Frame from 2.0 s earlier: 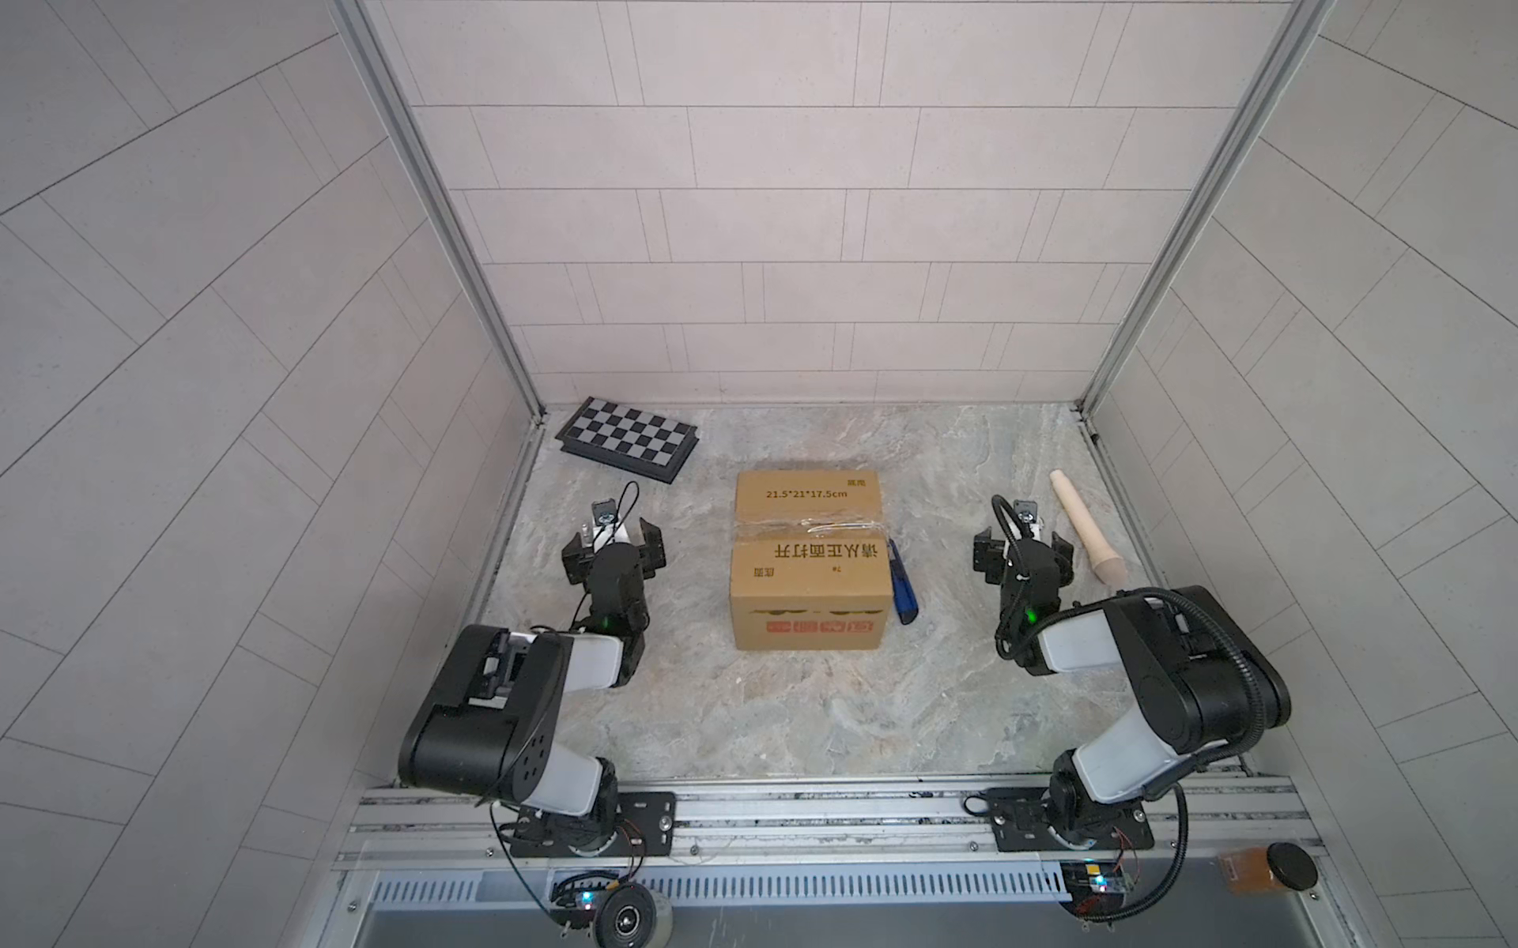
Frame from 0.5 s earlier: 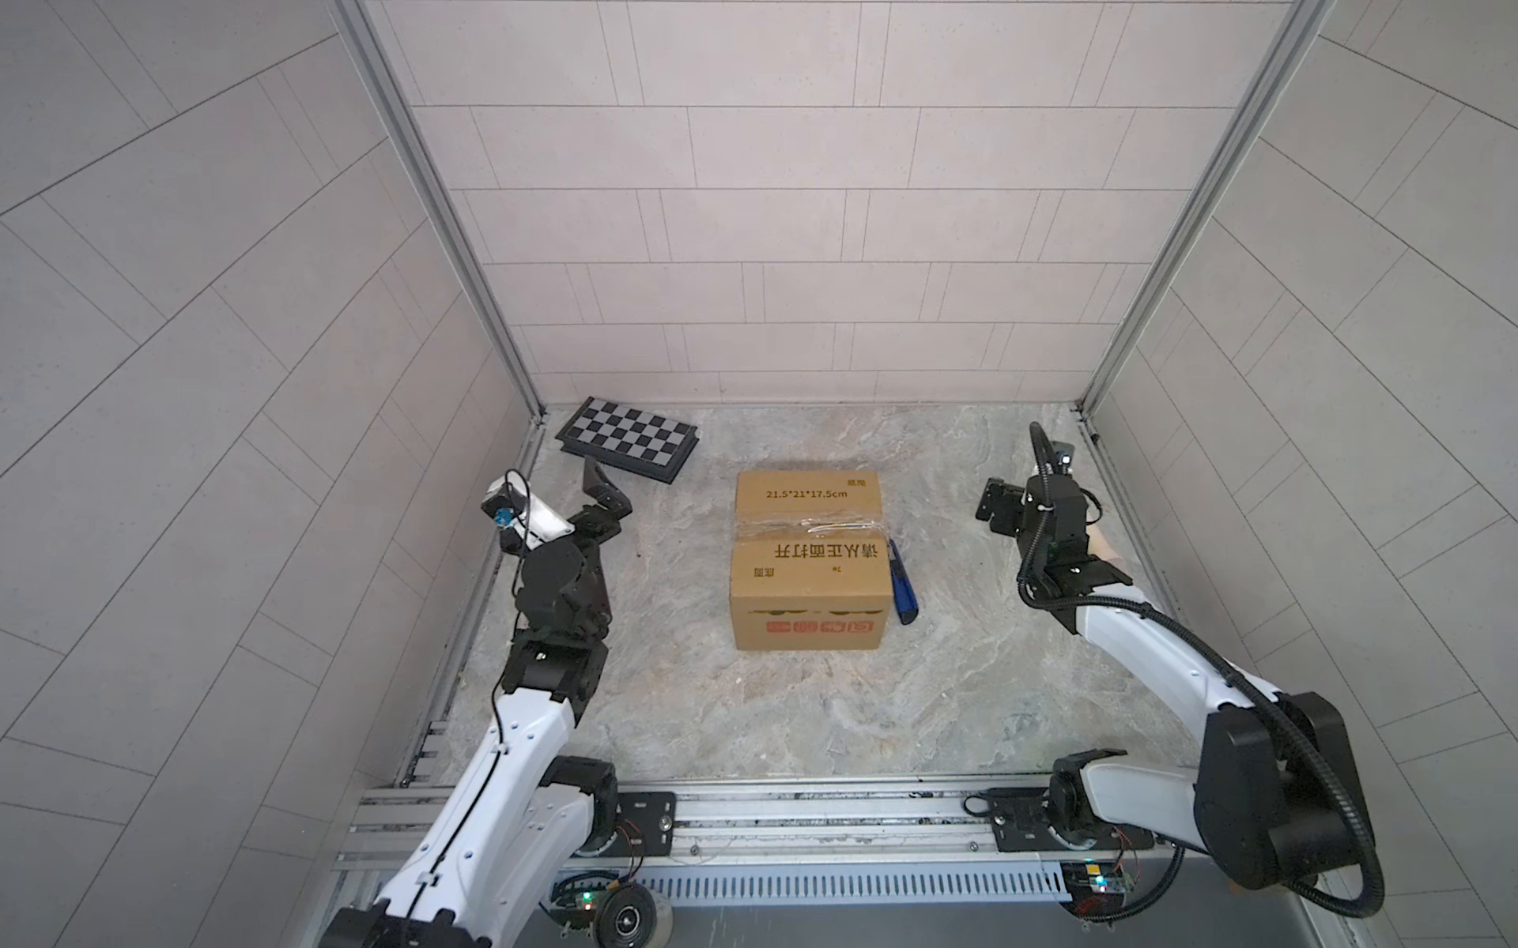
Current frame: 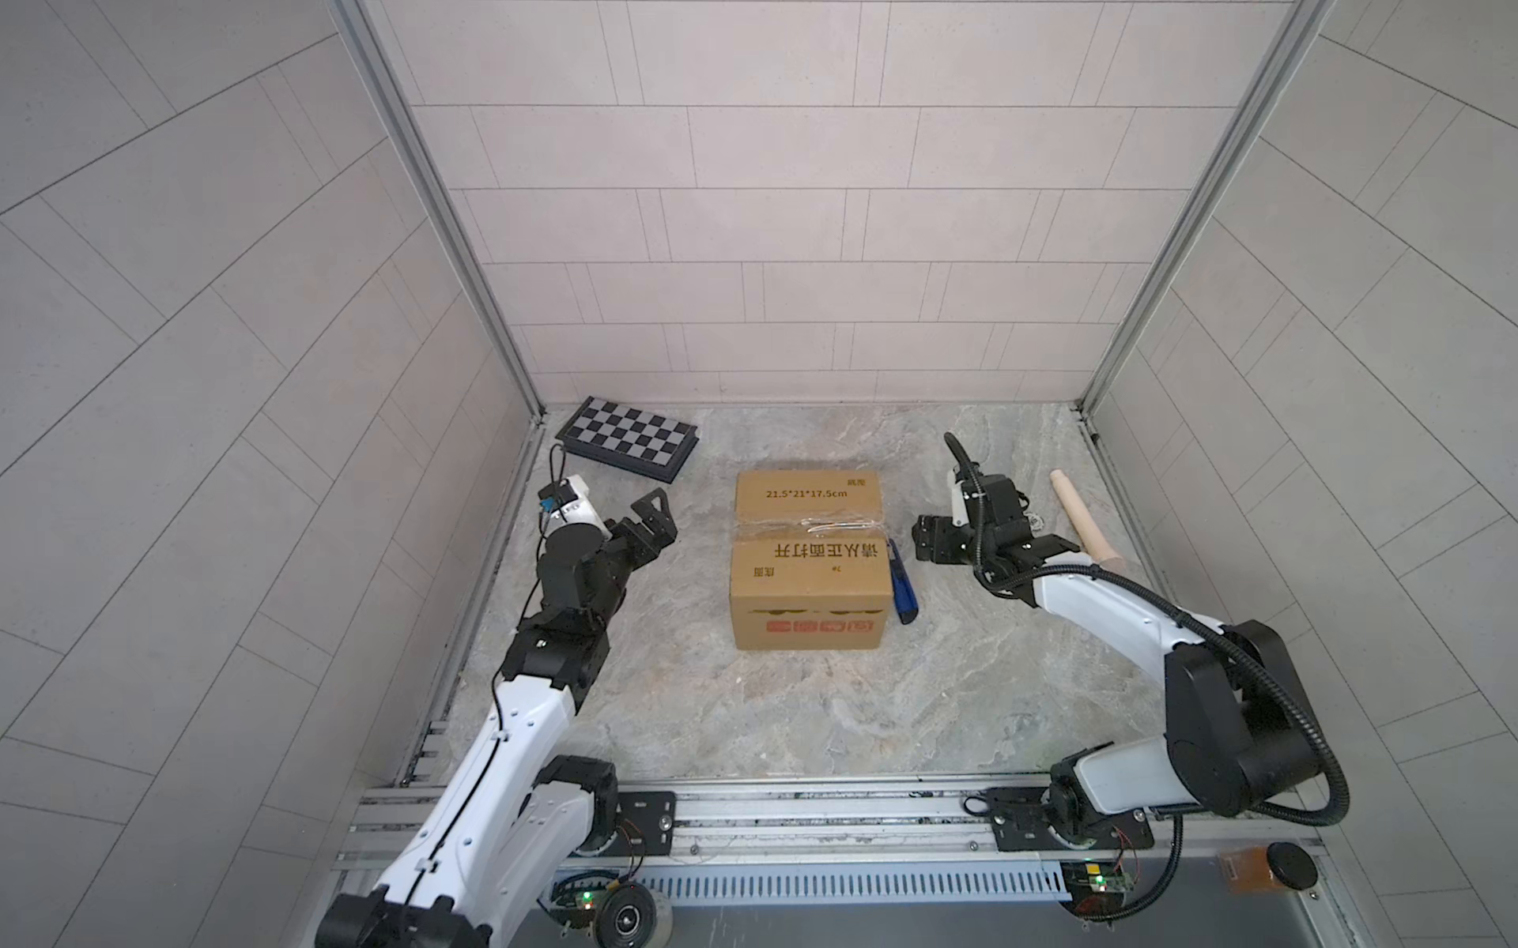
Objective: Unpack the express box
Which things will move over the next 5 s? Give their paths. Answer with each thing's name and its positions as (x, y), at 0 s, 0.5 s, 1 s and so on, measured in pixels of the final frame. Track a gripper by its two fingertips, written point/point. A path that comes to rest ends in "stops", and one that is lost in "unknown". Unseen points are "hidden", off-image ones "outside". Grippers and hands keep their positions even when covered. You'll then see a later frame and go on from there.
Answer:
cardboard express box: (809, 559) (808, 559) (789, 550) (783, 526) stops
blue utility knife: (899, 576) (899, 576) (899, 576) (899, 576) (899, 576) (899, 576) (899, 574) (930, 485) (895, 470) (870, 474) (859, 476)
left gripper: (648, 495)/(662, 488) (716, 560)/(725, 551) (742, 538)/(751, 533) (730, 504)/(742, 501) (690, 491)/(702, 483) (661, 483)/(673, 474) (658, 483)/(669, 474) (723, 442)/(730, 433) (840, 459)/(851, 464) (861, 456)/(873, 463) (859, 450)/(870, 459)
right gripper: (918, 519)/(918, 545) (893, 561)/(895, 592) (870, 546)/(869, 579) (859, 531)/(859, 561) (873, 570)/(894, 580) (883, 588)/(913, 587) (893, 586)/(909, 584) (923, 516)/(939, 515) (893, 501)/(909, 499) (871, 503)/(886, 499) (860, 505)/(875, 500)

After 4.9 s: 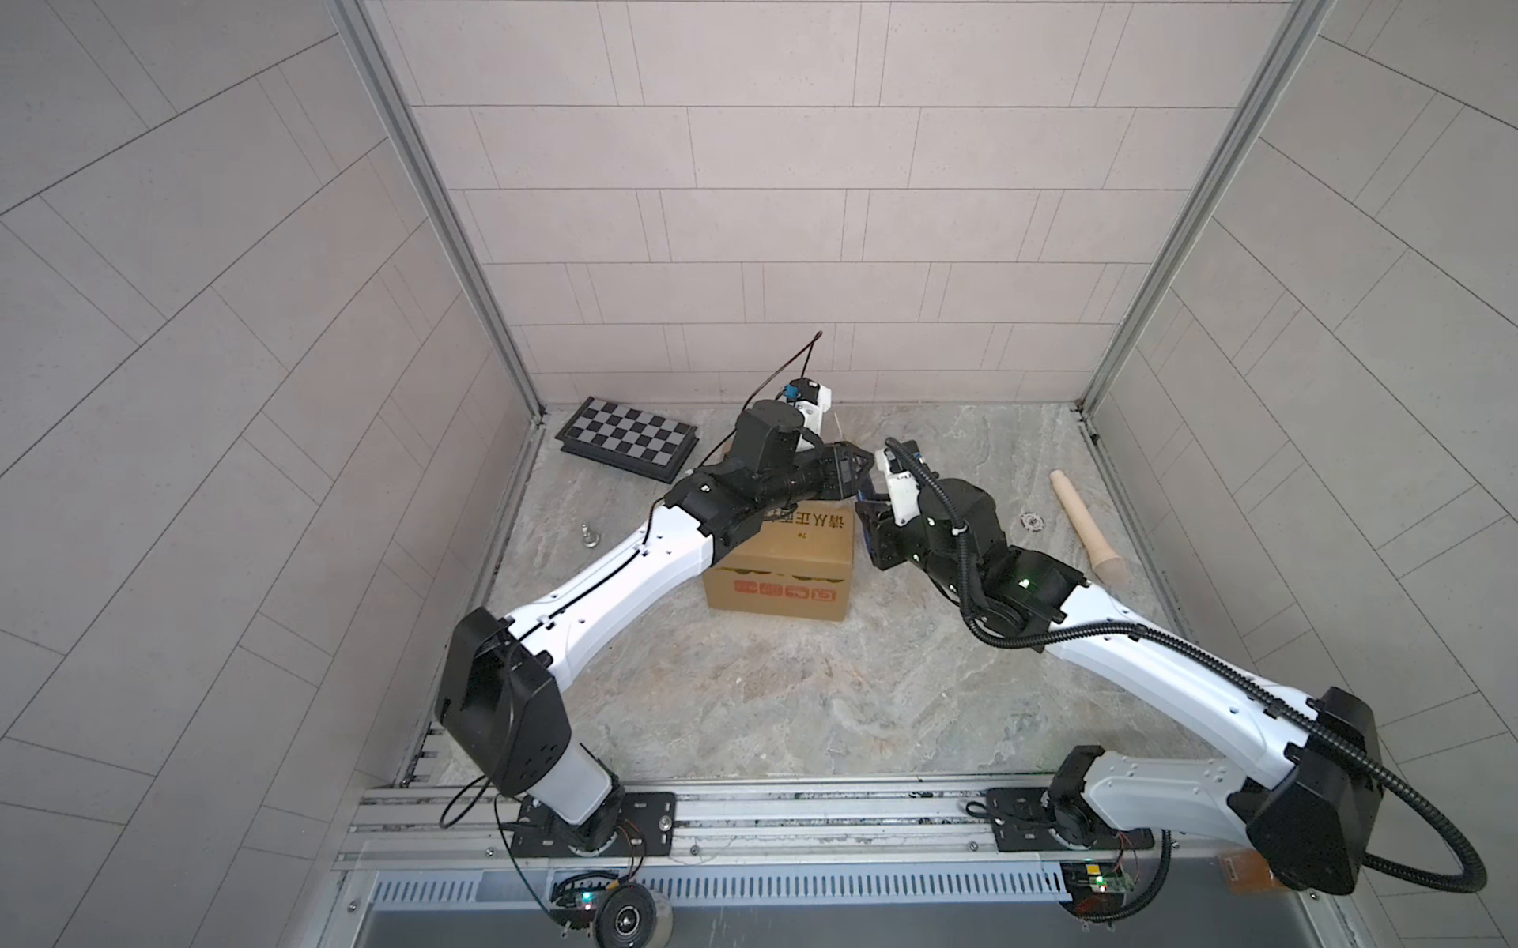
blue utility knife: (859, 476) (858, 475) (849, 469) (820, 454) (817, 438) (814, 427) (811, 422) (808, 420) (806, 419) (834, 411) (935, 395)
left gripper: (861, 450)/(873, 460) (854, 450)/(865, 456) (843, 442)/(852, 447) (798, 414)/(808, 419) (793, 400)/(803, 406) (788, 389)/(798, 396) (785, 384)/(794, 391) (782, 382)/(791, 388) (780, 382)/(790, 386) (778, 393)/(792, 394) (765, 447)/(777, 434)
right gripper: (861, 505)/(875, 500) (856, 505)/(877, 501) (853, 502)/(892, 497) (879, 478)/(913, 462) (851, 464)/(874, 447) (833, 451)/(849, 438) (827, 443)/(844, 438) (826, 440)/(841, 437) (825, 438)/(840, 436) (851, 432)/(865, 428) (943, 412)/(956, 407)

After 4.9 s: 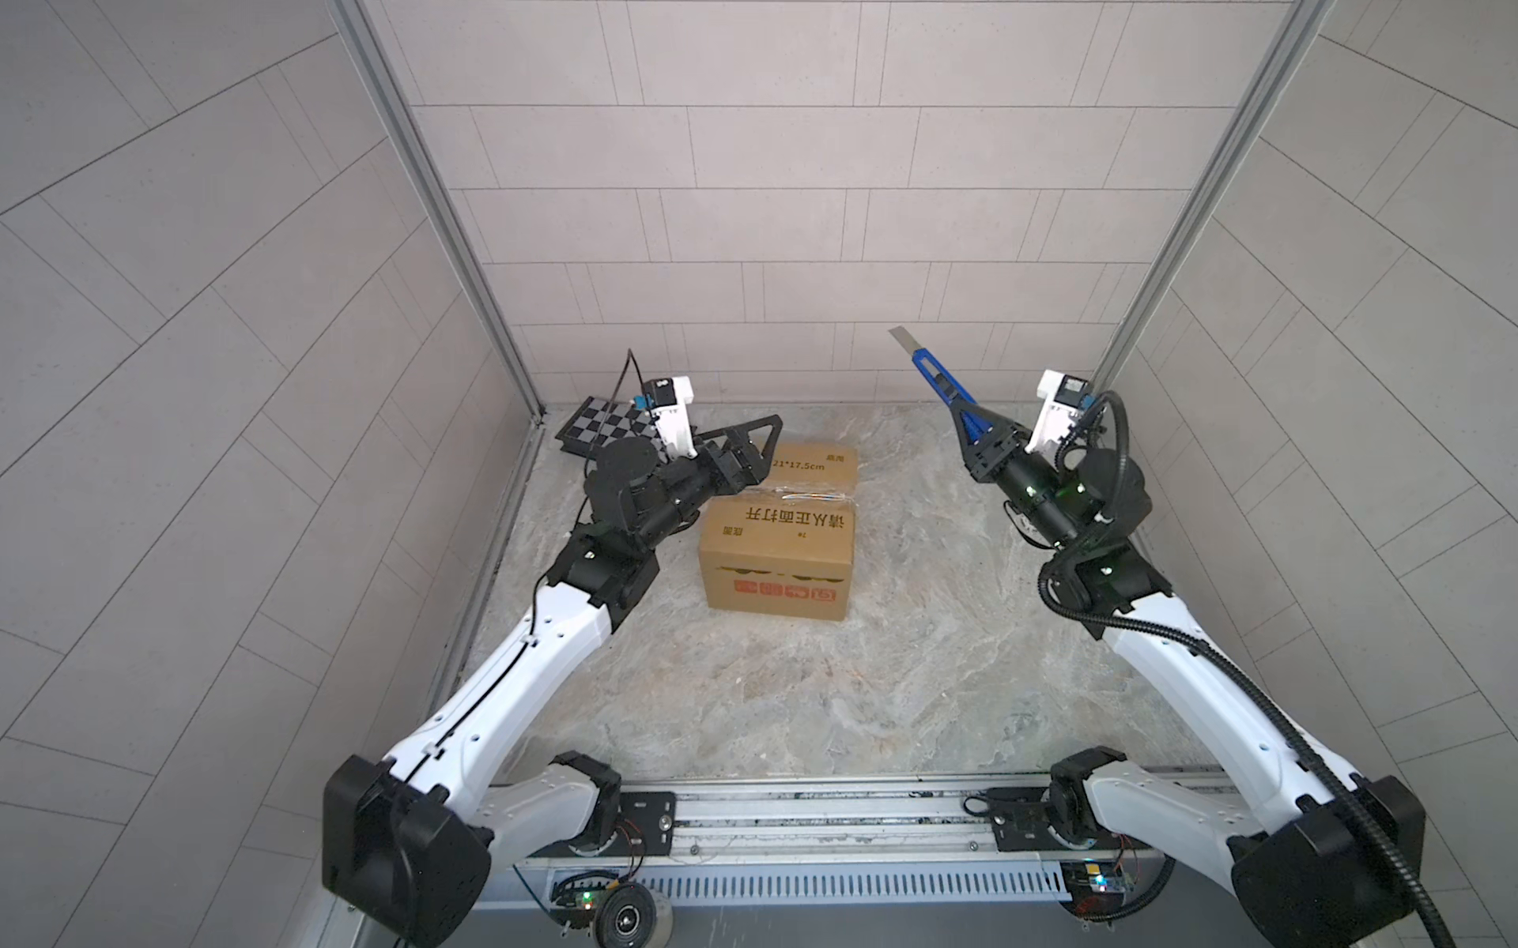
cardboard express box: (780, 526) (780, 526) (780, 526) (788, 525) (796, 523) (804, 523) stops
blue utility knife: (946, 389) (890, 421) (862, 439) (864, 463) (861, 477) (848, 478) (835, 478) (828, 477) stops
left gripper: (768, 431)/(780, 417) (750, 508)/(762, 500) (751, 537)/(763, 538) (757, 517)/(768, 523) (759, 500)/(770, 508) (763, 492)/(774, 501) (767, 484)/(777, 493) stops
right gripper: (953, 408)/(968, 403) (903, 431)/(908, 422) (875, 447)/(878, 435) (879, 470)/(881, 458) (876, 485)/(880, 474) (862, 487)/(867, 477) (848, 490)/(854, 480) (840, 489)/(847, 479) stops

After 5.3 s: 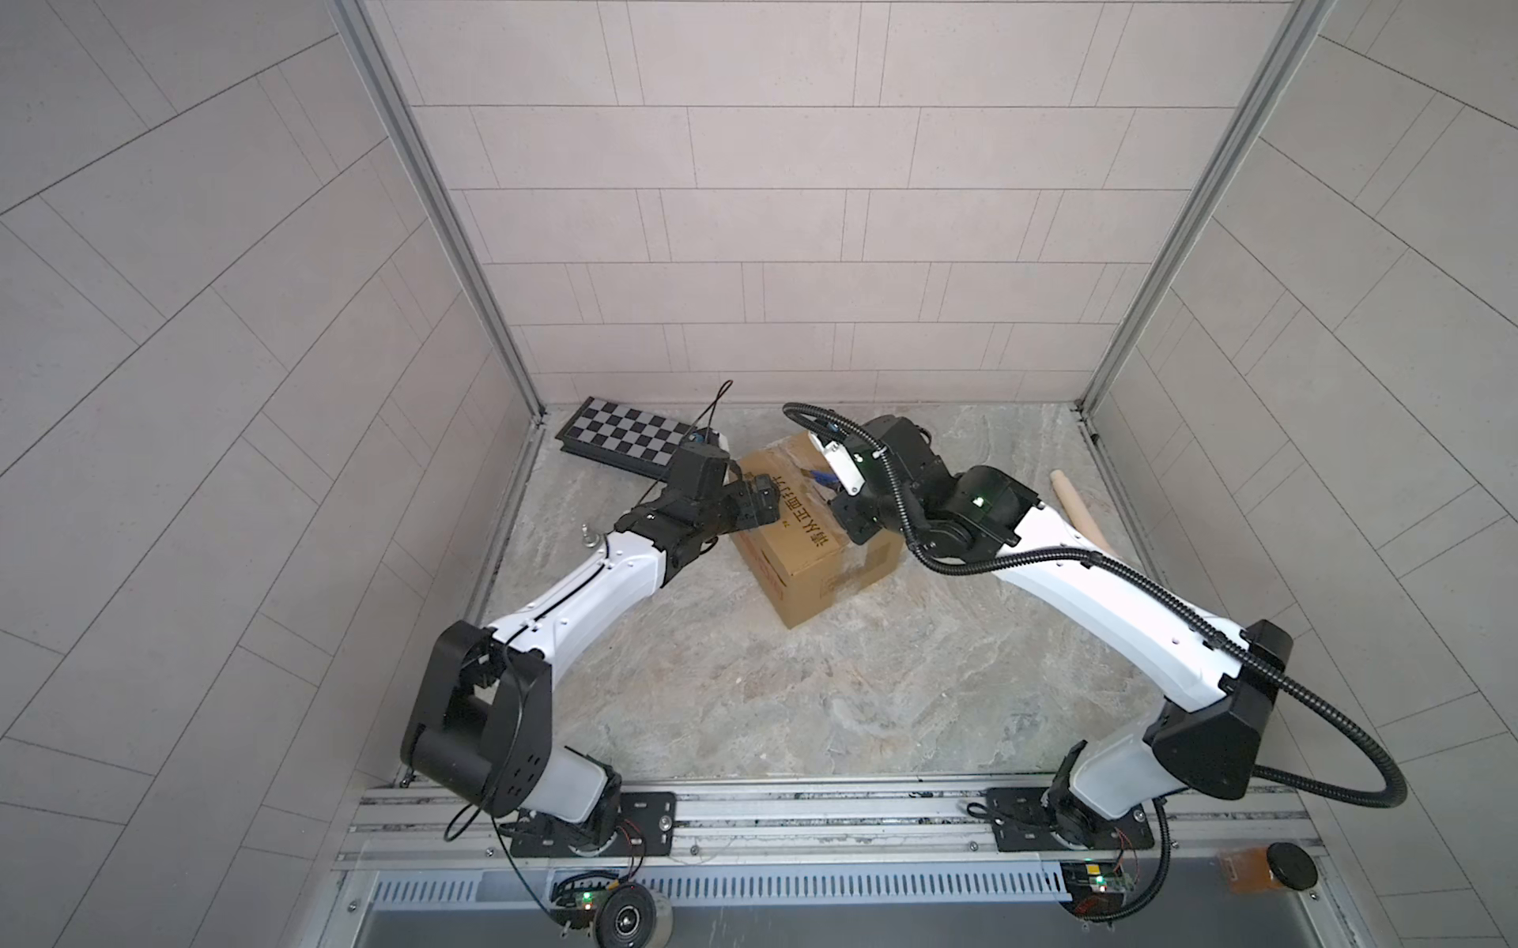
left gripper: (768, 481)/(778, 491) (768, 481)/(778, 491) (768, 481)/(778, 491) (768, 481)/(778, 491) (771, 479)/(780, 488) (768, 479)/(778, 488) (763, 468)/(772, 477) (752, 430)/(761, 440) (764, 457)/(771, 470) stops

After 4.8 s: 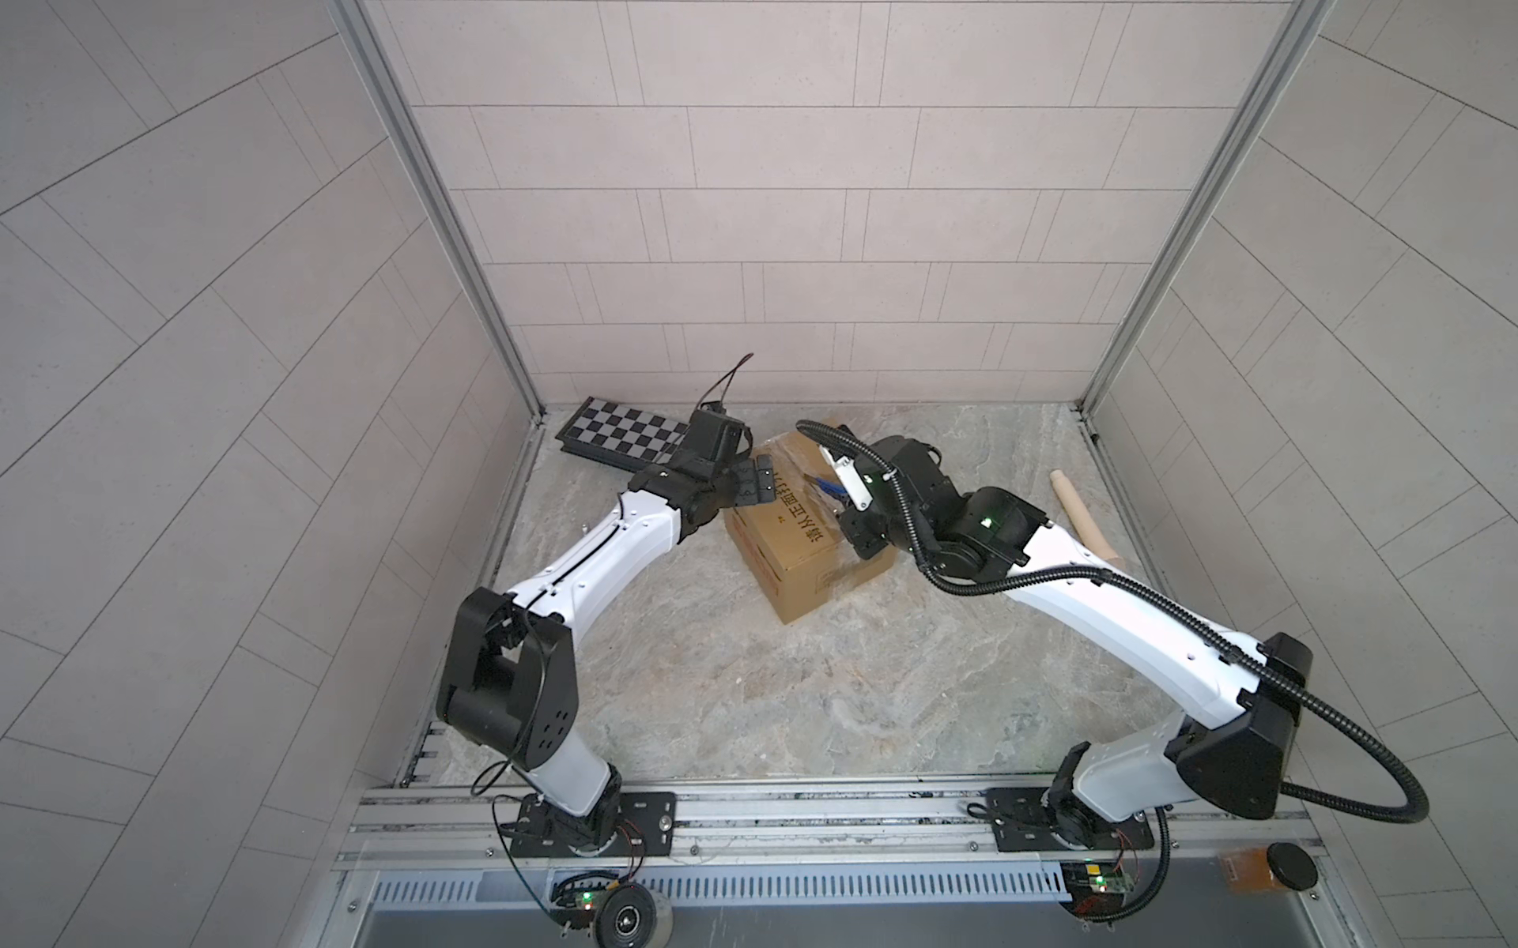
blue utility knife: (830, 488) (837, 495) (834, 499) (830, 498) (821, 505) (821, 510) (830, 513) (826, 514) (835, 516) stops
right gripper: (842, 502)/(849, 493) (846, 509)/(854, 500) (840, 511)/(847, 502) (837, 510)/(844, 500) (832, 517)/(837, 505) (832, 521)/(837, 510) (842, 525)/(848, 513) (837, 526)/(843, 514) (847, 528)/(854, 516) stops

